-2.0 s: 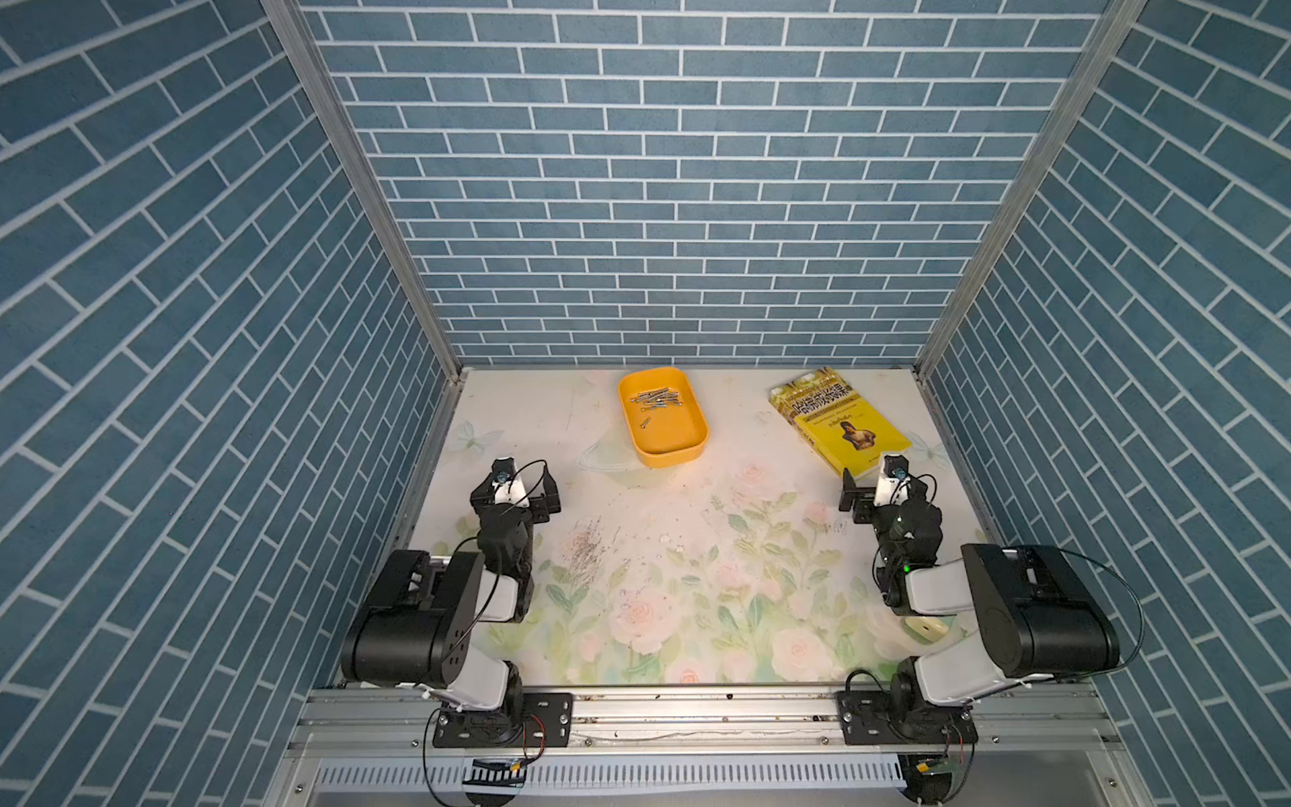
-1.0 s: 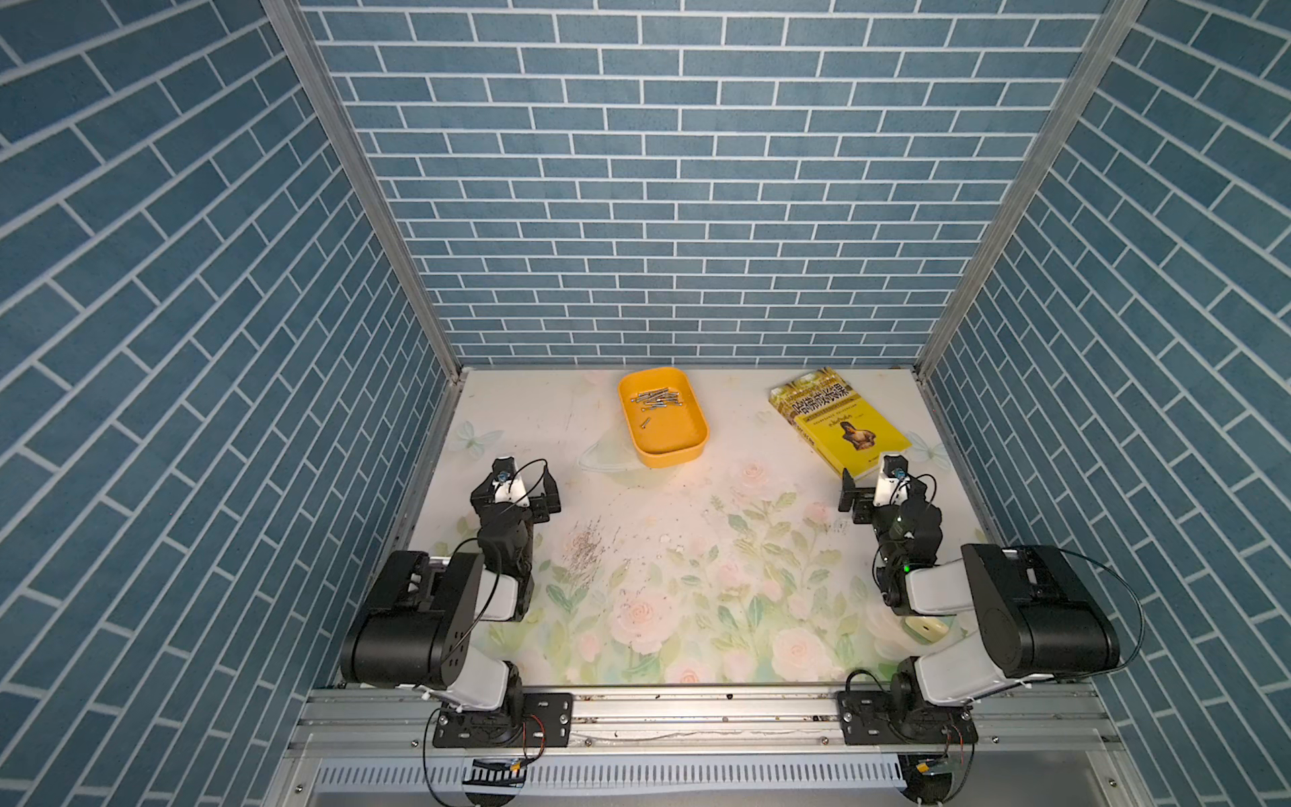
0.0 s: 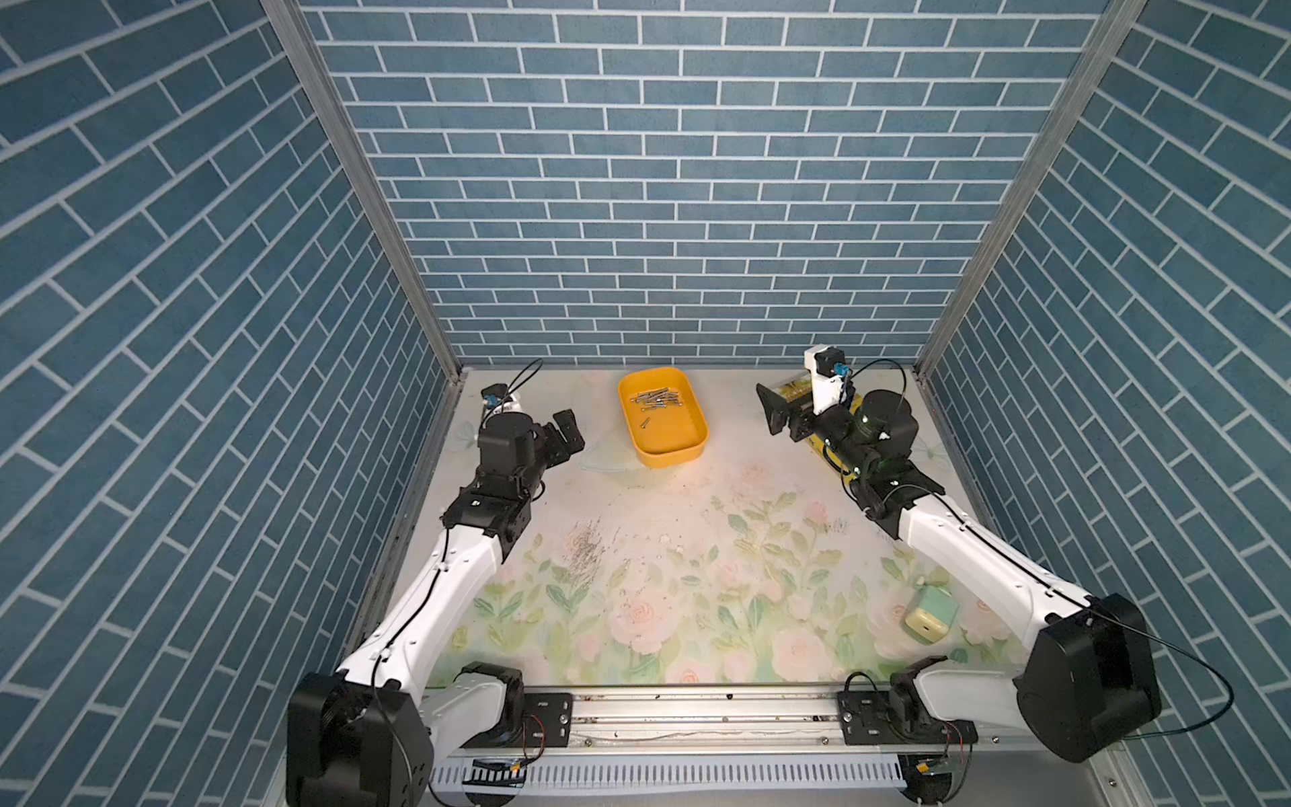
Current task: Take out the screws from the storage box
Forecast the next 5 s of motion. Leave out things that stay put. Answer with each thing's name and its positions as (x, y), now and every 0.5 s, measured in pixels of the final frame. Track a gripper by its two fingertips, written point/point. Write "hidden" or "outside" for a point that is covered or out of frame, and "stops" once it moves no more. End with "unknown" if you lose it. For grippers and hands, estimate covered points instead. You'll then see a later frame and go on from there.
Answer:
yellow storage box: (662, 416) (662, 416) (662, 416) (662, 416) (662, 416) (662, 416) (662, 416) (665, 415) (671, 418) (672, 442) (667, 497)
pile of silver screws: (658, 399) (658, 399) (658, 399) hidden (658, 399) (658, 399) (658, 399) (663, 399) (672, 403) (676, 426) (672, 478)
robot's left gripper: (524, 432)/(571, 412) (507, 437)/(556, 413) (504, 453)/(552, 425) stops
robot's right gripper: (761, 385)/(809, 364) (754, 384)/(798, 359) (653, 416)/(670, 376) (663, 436)/(663, 397) (666, 455)/(662, 416) (669, 461)/(666, 426) (677, 465)/(675, 443) (677, 456)/(676, 450) (676, 456)/(676, 453) (678, 477)/(678, 474) (672, 549)/(672, 546)

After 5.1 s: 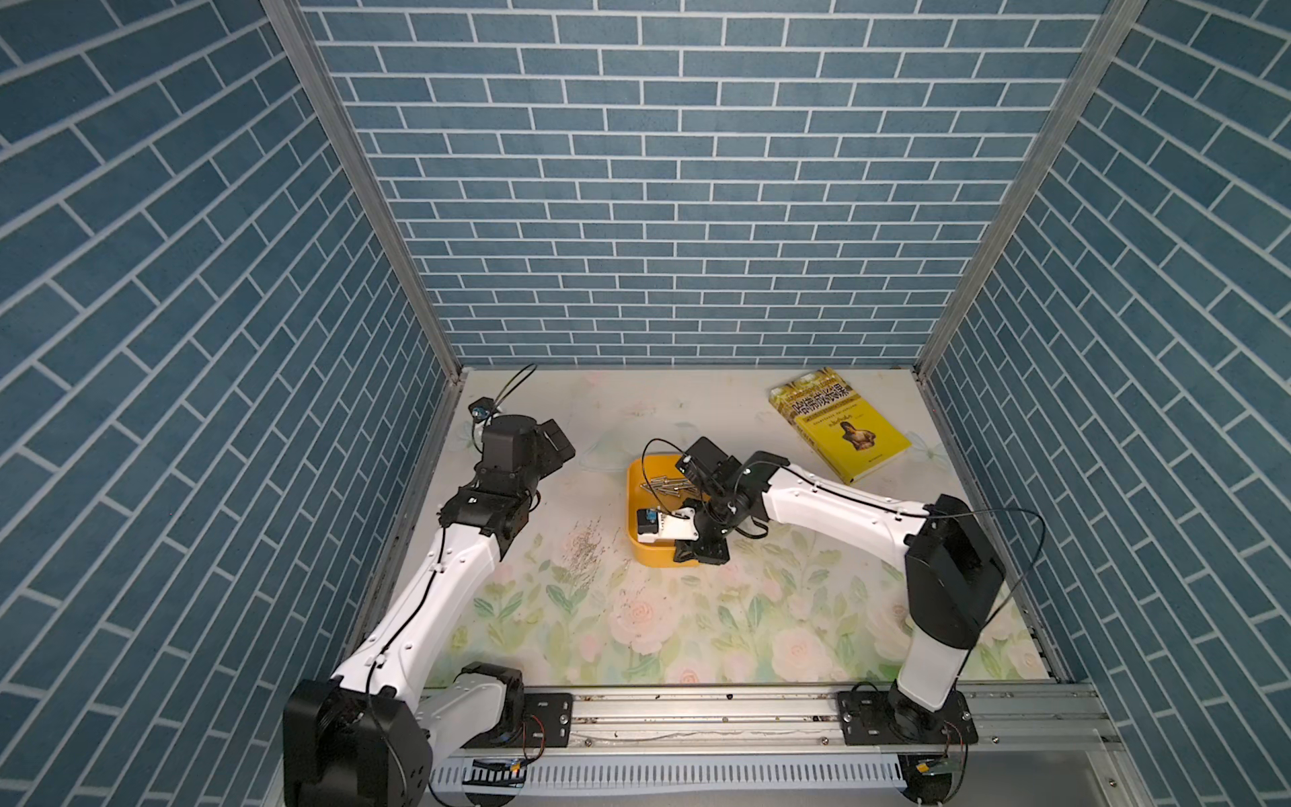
yellow storage box: (666, 508) (676, 542) (673, 566) (670, 579) stops
pile of silver screws: (672, 488) (680, 508) (677, 529) (673, 540) (672, 547) (672, 547) (672, 547) hidden hidden hidden (672, 547)
robot's left gripper: (511, 455)/(557, 428) (508, 453)/(554, 425) (509, 455)/(556, 427) (513, 457)/(559, 431) (512, 456)/(559, 430) (543, 445)/(593, 426) (570, 530)/(620, 530) (567, 518)/(619, 516) (550, 516)/(602, 506) stops
robot's right gripper: (676, 560)/(676, 557) (683, 614)/(683, 611) (674, 640)/(674, 636) (670, 659)/(670, 654) (665, 644)/(667, 623) (675, 553)/(695, 526) (670, 563)/(688, 540) (653, 559)/(664, 542) (650, 551)/(656, 543) (670, 564)/(675, 557) (679, 562)/(683, 557)

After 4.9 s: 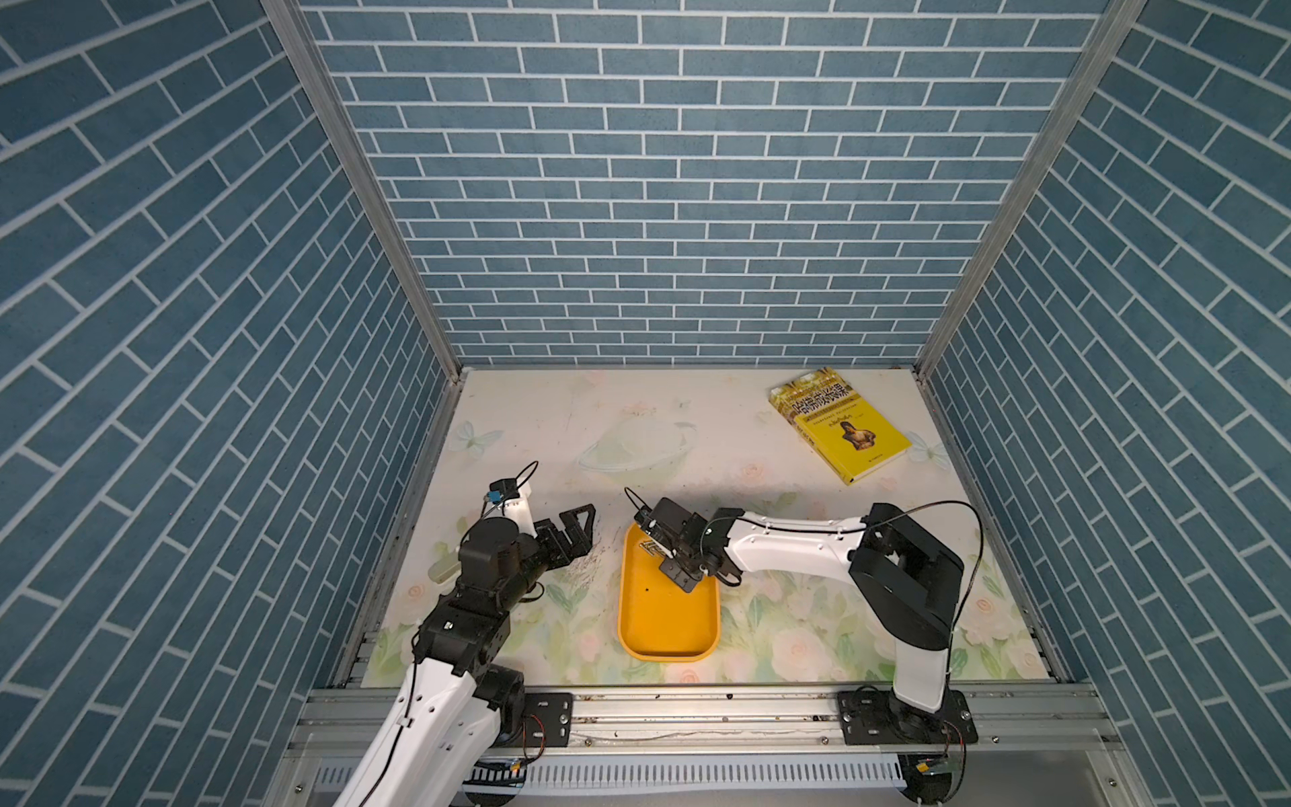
robot's left gripper: (552, 522)/(594, 509) (552, 523)/(594, 510) (552, 523)/(594, 510) (552, 521)/(593, 509) (559, 521)/(600, 512) (611, 541)/(654, 544) (664, 558)/(715, 571) (664, 557)/(711, 571) (666, 534)/(705, 550) (667, 538)/(698, 555) (680, 540)/(702, 554)
robot's right gripper: (679, 562)/(683, 557) (670, 571)/(677, 562) (668, 570)/(671, 567) (665, 550)/(668, 547) (689, 530)/(692, 527) (762, 543)/(766, 541) (790, 551)/(794, 551) (785, 556)/(789, 555) (775, 552)/(788, 550) stops

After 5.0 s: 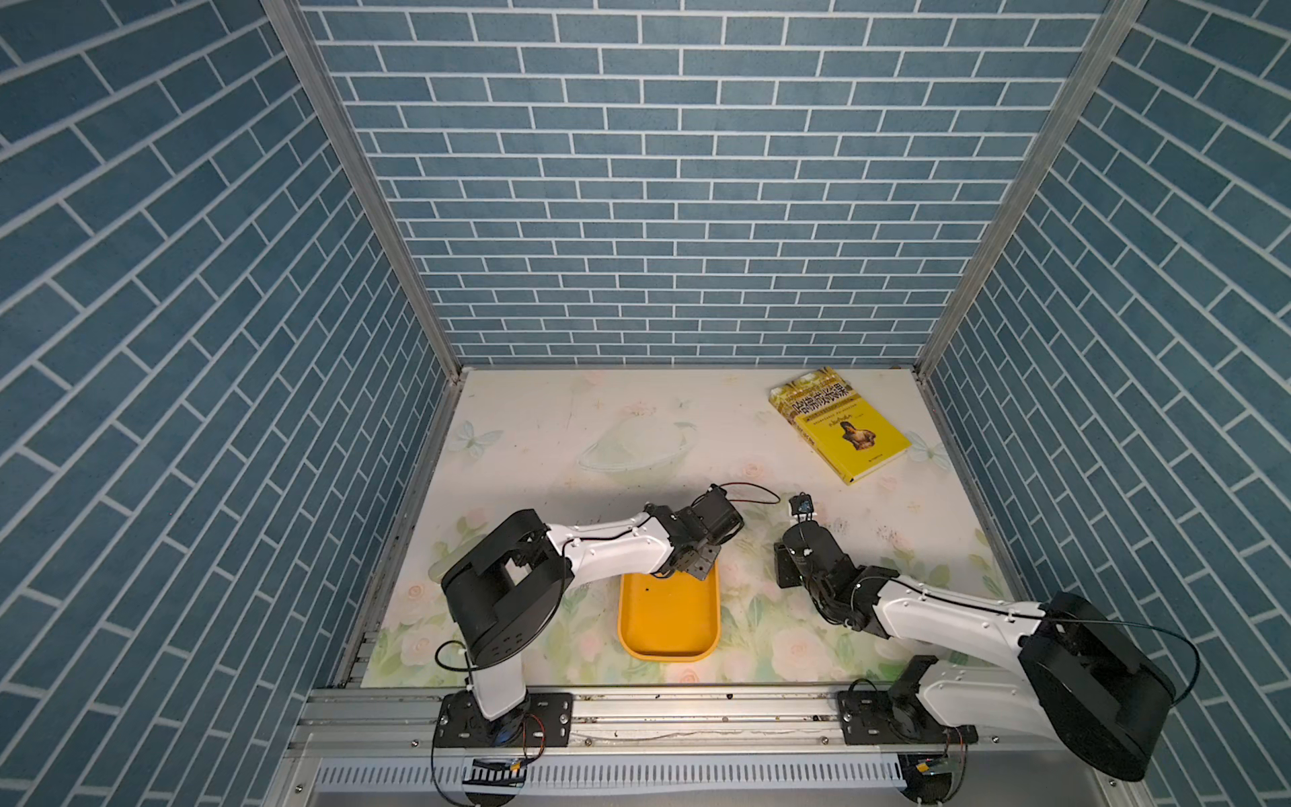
robot's left gripper: (680, 540)/(702, 554) (678, 542)/(695, 551) (686, 547)/(693, 551) (689, 547)/(692, 549) (696, 521)/(699, 523) (668, 527)/(672, 528) (620, 538)/(624, 538) (586, 560)/(589, 560) (564, 564)/(567, 563) (566, 576)/(571, 574) (554, 578)/(574, 568)
robot's right gripper: (777, 546)/(796, 544) (774, 549)/(794, 546) (773, 550)/(792, 547) (772, 549)/(791, 546) (771, 536)/(790, 533) (769, 531)/(792, 525) (756, 534)/(778, 525) (691, 547)/(708, 533) (653, 558)/(665, 545) (653, 569)/(664, 557) (657, 563)/(664, 557)

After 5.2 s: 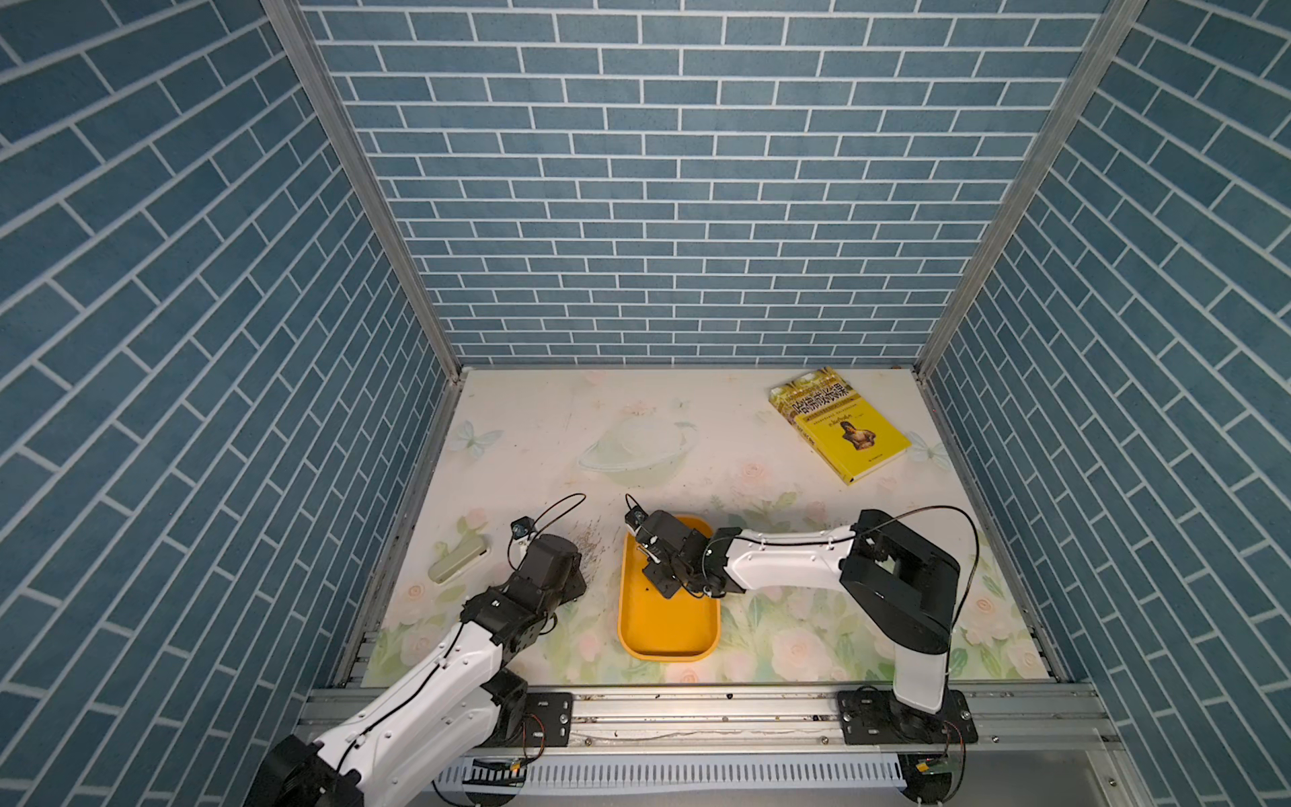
robot's left gripper: (551, 576)/(576, 564) (553, 574)/(584, 561) (552, 567)/(596, 547) (556, 556)/(598, 538) (555, 559)/(599, 540) (554, 558)/(598, 539) (553, 558)/(598, 539) (558, 553)/(603, 535) (592, 545)/(638, 537) (653, 543)/(699, 546) (661, 552)/(706, 553)
robot's right gripper: (655, 562)/(659, 558) (653, 567)/(659, 561) (652, 559)/(652, 559) (653, 548)/(654, 547) (653, 565)/(659, 558) (645, 564)/(652, 556) (650, 563)/(650, 562) (648, 532)/(649, 531) (710, 511)/(711, 511) (759, 529)/(760, 529) (767, 544)/(767, 544)

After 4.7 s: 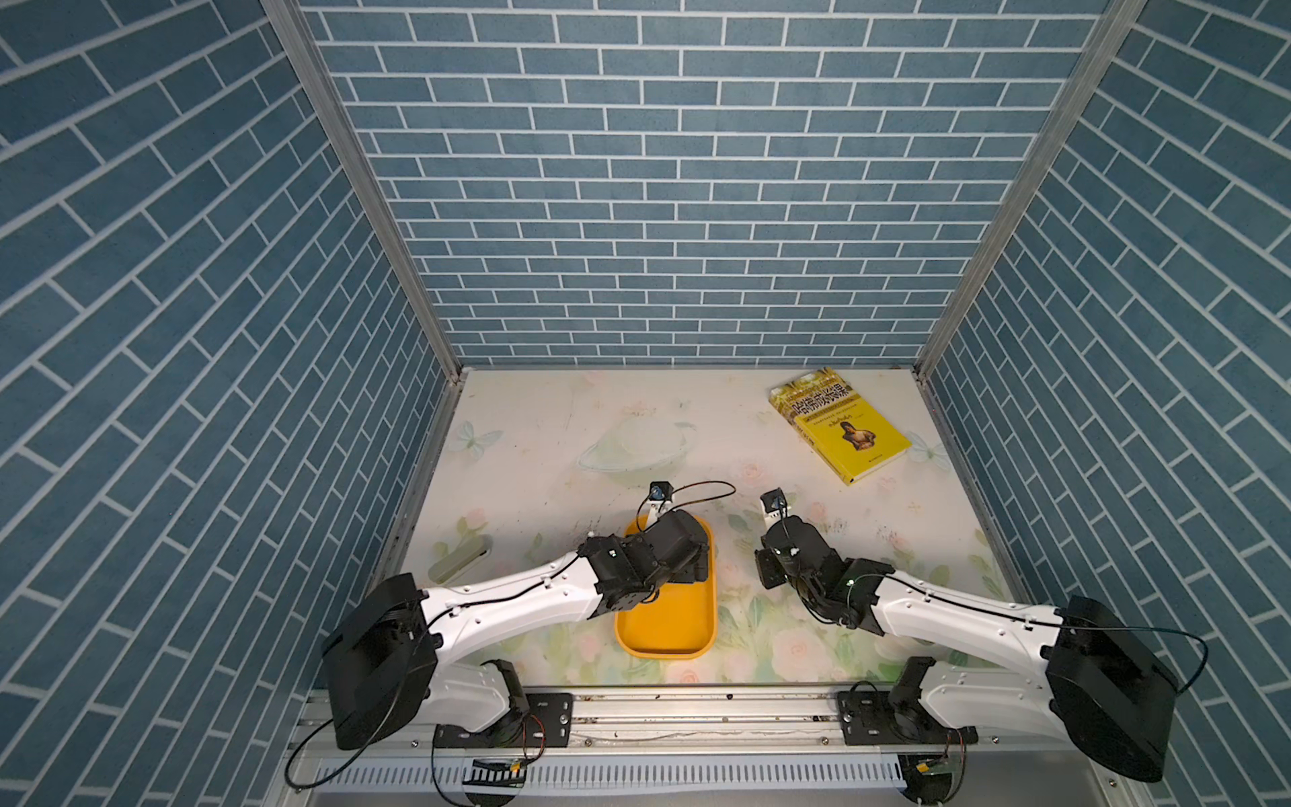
robot's left gripper: (659, 546)/(704, 548) (661, 553)/(705, 553) (665, 566)/(704, 564) (681, 561)/(716, 560) (687, 556)/(718, 555) (691, 554)/(716, 553) (672, 569)/(699, 569) (674, 569)/(693, 570) (681, 562)/(691, 563) stops
robot's right gripper: (765, 539)/(765, 539) (767, 541)/(767, 541) (767, 542)/(767, 542) (767, 540)/(768, 539) (762, 536)/(762, 536) (760, 536)/(760, 536) (756, 535)/(756, 535) (754, 530)/(754, 530) (749, 490)/(750, 490) (763, 479)/(764, 479) (763, 479)/(764, 478)

